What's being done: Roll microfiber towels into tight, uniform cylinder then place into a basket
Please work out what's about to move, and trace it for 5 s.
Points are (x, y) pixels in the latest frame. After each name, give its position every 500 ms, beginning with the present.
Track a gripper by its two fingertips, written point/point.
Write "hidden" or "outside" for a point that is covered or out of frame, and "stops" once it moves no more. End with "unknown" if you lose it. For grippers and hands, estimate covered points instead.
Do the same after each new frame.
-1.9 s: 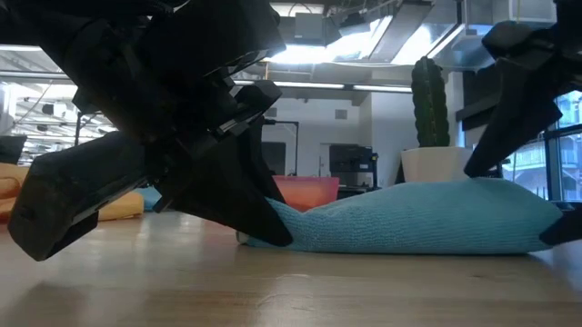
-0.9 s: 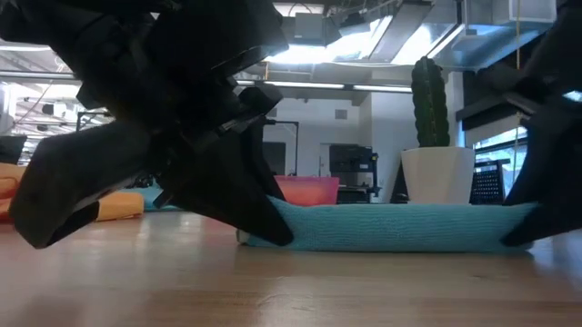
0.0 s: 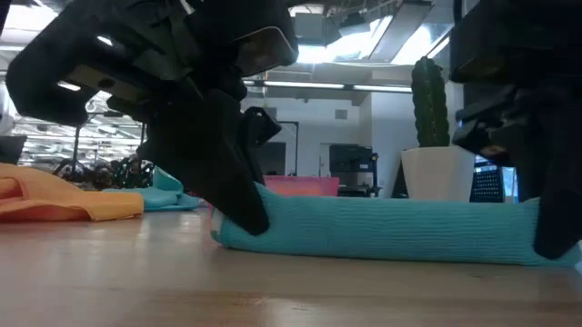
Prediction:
teal microfiber towel: (393, 229) (382, 215) (368, 214) (335, 199) (329, 210) (325, 217) (324, 209) (323, 203) (323, 203) (323, 203) (327, 206)
robot's left gripper: (250, 238)/(249, 238) (238, 236)/(238, 236) (239, 232)/(239, 232) (225, 182)/(225, 182) (224, 210)/(224, 210) (224, 234)/(222, 231) (239, 171)/(232, 165) (256, 116)/(246, 110) (259, 145)/(239, 142) (271, 144)/(239, 152) (272, 167)/(245, 208)
robot's right gripper: (571, 268)/(566, 267) (540, 218)/(537, 219) (519, 231)/(517, 232) (471, 217)/(470, 219) (453, 239)/(453, 241) (446, 250)/(445, 251) (452, 254)/(452, 256) stops

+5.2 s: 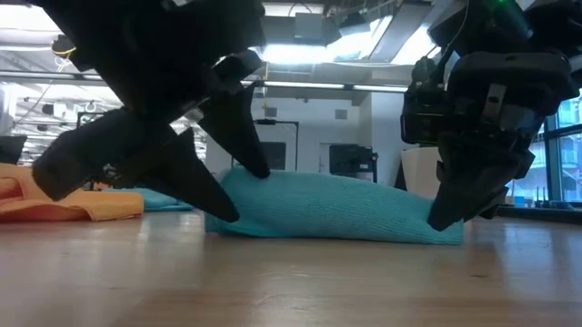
teal microfiber towel: (329, 208) (335, 210) (340, 212) (346, 213) (351, 214) (355, 206) (355, 206) (353, 207) (345, 209) stops
robot's left gripper: (265, 175)/(237, 215) (269, 182)/(245, 220) (264, 190)/(240, 231) (262, 195)/(241, 226) (254, 223)/(253, 225) (249, 228)/(249, 228) stops
robot's right gripper: (456, 255)/(455, 256) (456, 255)/(455, 256) (457, 255)/(456, 257) (457, 255)/(456, 257) (449, 236)/(447, 238) (452, 173)/(430, 185) (488, 100)/(439, 112) (467, 218)/(418, 180) (438, 230)/(411, 192) (429, 221)/(405, 182) (429, 221)/(397, 177)

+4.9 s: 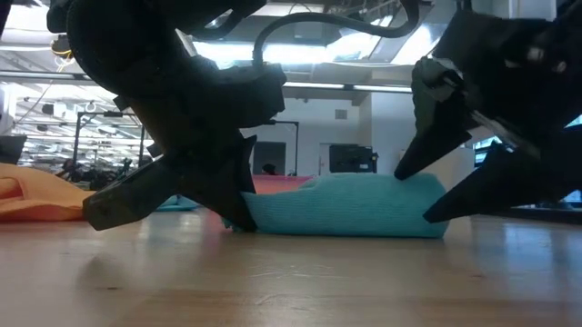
teal microfiber towel: (341, 208) (340, 210) (337, 211) (325, 203) (298, 141) (284, 138) (278, 154) (274, 158) (273, 174) (276, 185) (279, 189)
pink plastic basket: (272, 194) (272, 194) (272, 194) (272, 194) (272, 194) (272, 194) (272, 194) (272, 194) (273, 193) (284, 194) (285, 194)
robot's left gripper: (250, 230)/(249, 231) (250, 230)/(249, 231) (249, 230)/(249, 231) (248, 221)/(248, 222) (242, 125)/(242, 125) (239, 134)/(239, 134) (241, 151)/(241, 151) (239, 158)/(239, 158) (237, 173)/(237, 173) (238, 184)/(237, 185) (241, 180)/(239, 185)
robot's right gripper: (428, 221)/(399, 180) (424, 242)/(394, 194) (422, 239)/(403, 210) (407, 222)/(405, 218) (362, 147)/(361, 145) (326, 136)/(326, 136) (318, 161)/(318, 160) (311, 162)/(312, 161) (308, 173)/(308, 172) (311, 189)/(311, 188) (312, 192)/(313, 183)

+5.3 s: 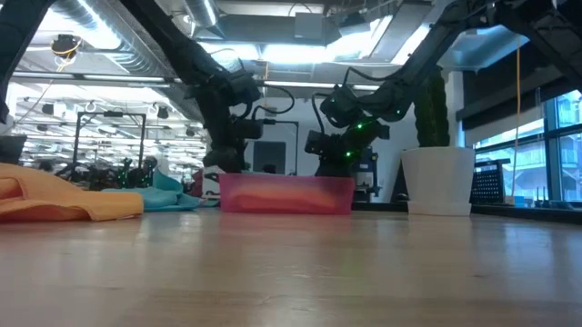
robot's left gripper: (243, 175)/(240, 181) (249, 164)/(246, 171) (250, 136)/(249, 142) (268, 101)/(270, 101) (257, 167)/(260, 167) (269, 183)/(276, 186) (274, 151)/(280, 151) (256, 59)/(259, 52) (234, 23)/(229, 4) (226, 5)/outside (230, 1)/outside
robot's right gripper: (311, 192)/(313, 183) (315, 175)/(316, 166) (323, 151)/(325, 144) (325, 119)/(323, 119) (329, 110)/(328, 110) (333, 114)/(331, 115) (341, 74)/(338, 76) outside/(359, 3) (382, 3)/(373, 11) (364, 41)/(356, 47) (347, 60)/(342, 63)

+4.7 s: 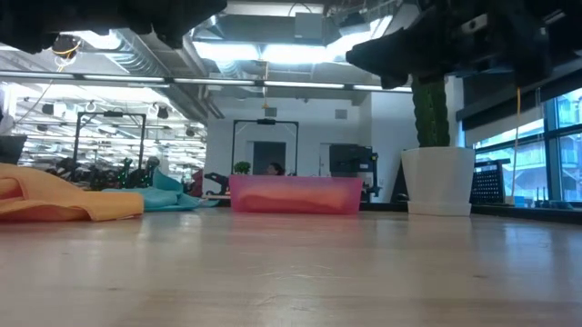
orange microfiber towel: (44, 197) (44, 197) (44, 197) (44, 197) (44, 197) (44, 197) (46, 197) (117, 185) (182, 185) (206, 188) (206, 188)
robot's left gripper: (226, 1)/outside (233, 7)/outside (221, 37)/(217, 27) (178, 81)/(169, 74) (113, 172)/(92, 179) (106, 208)/(83, 222) (113, 203)/(111, 204) (214, 112)/(214, 112) (296, 70)/(296, 70) (298, 92)/(298, 92) (302, 89)/(302, 89)
robot's right gripper: (353, 51)/(347, 55) (348, 61)/(343, 65) (356, 50)/(349, 56) (359, 42)/(353, 50) (358, 39)/(352, 47) (358, 39)/(352, 47) (358, 39)/(352, 47) (357, 35)/(351, 43) (306, 45)/(301, 59) (299, 85)/(304, 91) (305, 99)/(307, 100)

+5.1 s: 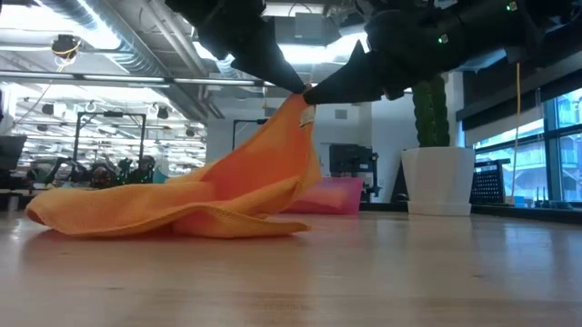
orange microfiber towel: (206, 188) (207, 187) (267, 180) (316, 143) (312, 115) (307, 102) (311, 104) (318, 114) (306, 120) (295, 125) (301, 118)
robot's left gripper: (302, 89)/(302, 89) (261, 98)/(260, 101) (193, 138)/(189, 146) (208, 113)/(211, 122) (227, 155)/(236, 164) (240, 155)/(252, 156) (254, 124)/(271, 118) (281, 48)/(301, 34) (355, 83)/(380, 91) (240, 86)/(254, 101) (180, 81)/(195, 94)
robot's right gripper: (305, 99)/(306, 99) (308, 98)/(308, 98) (317, 40)/(317, 40) outside outside outside outside outside outside outside outside

